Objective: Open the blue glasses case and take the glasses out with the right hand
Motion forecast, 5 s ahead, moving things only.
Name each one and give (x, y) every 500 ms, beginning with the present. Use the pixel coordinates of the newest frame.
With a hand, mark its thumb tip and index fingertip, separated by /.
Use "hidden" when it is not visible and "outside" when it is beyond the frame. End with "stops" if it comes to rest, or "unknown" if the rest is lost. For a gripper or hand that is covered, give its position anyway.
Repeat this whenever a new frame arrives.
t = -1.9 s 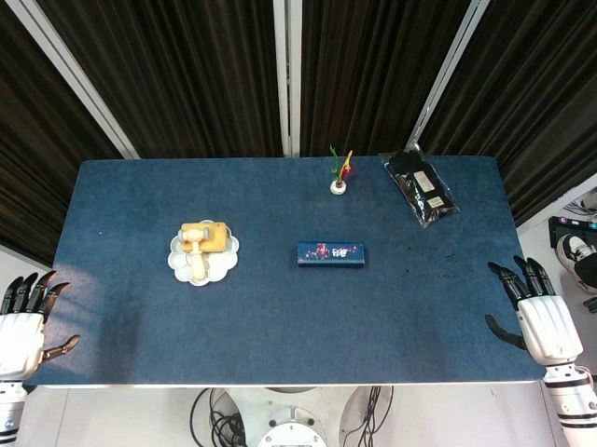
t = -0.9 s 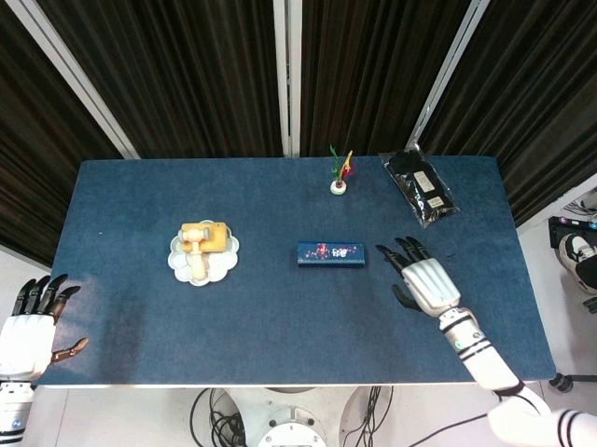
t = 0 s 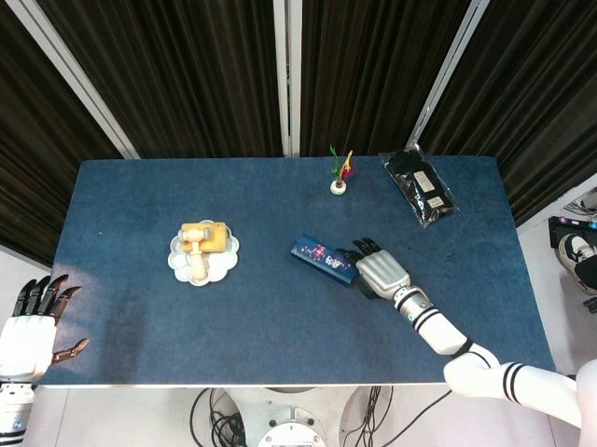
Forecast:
blue glasses case: (326, 260) (318, 263) (318, 267) (318, 267) (326, 272) stops
right robot hand: (355, 279)/(338, 250) (324, 309)/(294, 280) (317, 277)/(289, 245) (324, 264)/(300, 231) (345, 278)/(319, 240) (340, 283)/(314, 245) (332, 288)/(306, 247) (329, 282)/(307, 248) (329, 282)/(308, 249) (330, 280)/(313, 249) (334, 275)/(321, 249)

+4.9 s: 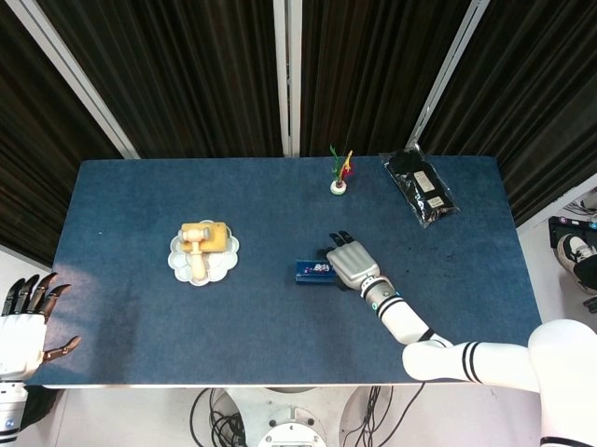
blue glasses case: (329, 272) (329, 266) (329, 258) (329, 258) (343, 256) (352, 254) (352, 254) (330, 260) (290, 286) (282, 292) (287, 285)
thin-framed glasses: hidden (331, 273) (331, 273) (331, 273) (349, 269) (361, 266) (361, 266) (341, 271) (305, 288) (298, 291) (302, 282)
right robot hand: (334, 278)/(322, 252) (332, 262)/(317, 234) (327, 251)/(308, 212) (304, 305)/(271, 266) (329, 305)/(295, 267) (366, 293)/(337, 256) (399, 272)/(382, 238) (374, 265)/(359, 236) (320, 279)/(296, 244) (295, 311)/(263, 271) (296, 319)/(265, 274)

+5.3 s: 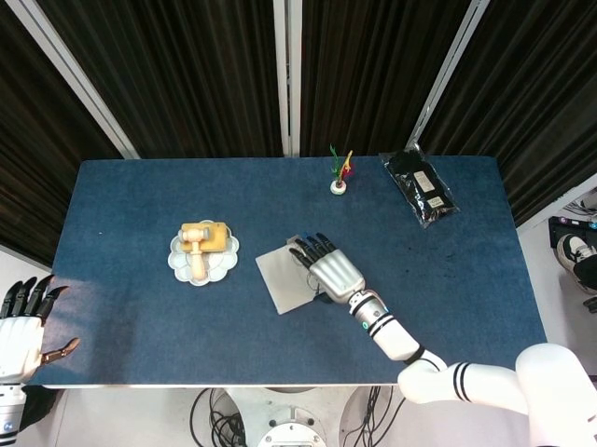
blue glasses case: (295, 275) (299, 266) (302, 267) (313, 271) (321, 273) (321, 276) (323, 279) (323, 279) (323, 279) (324, 278) (325, 274)
thin-framed glasses: (310, 267) (310, 255) (311, 256) (316, 258) (321, 260) stops
right robot hand: (314, 298)/(289, 249) (333, 277)/(311, 223) (323, 284)/(299, 234) (334, 266)/(315, 224) (323, 260)/(304, 226) (308, 267)/(287, 235) (312, 262)/(290, 233) (316, 257)/(304, 239) stops

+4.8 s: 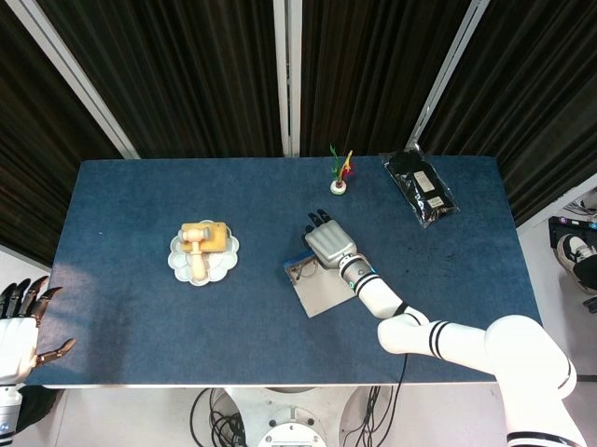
blue glasses case: (326, 277) (325, 269) (324, 264) (323, 263) stops
thin-framed glasses: (319, 264) (320, 262) (322, 266) (326, 272) (326, 272) (326, 272) (325, 270) (324, 275) (307, 301) (283, 321) (278, 324)
right robot hand: (314, 257)/(303, 240) (317, 254)/(306, 236) (319, 252)/(308, 232) (319, 254)/(302, 222) (326, 264)/(311, 239) (328, 268)/(319, 256) (325, 267)/(318, 258) (321, 271)/(317, 262) (305, 297)/(298, 289) (280, 316)/(261, 303) (342, 293)/(316, 257)

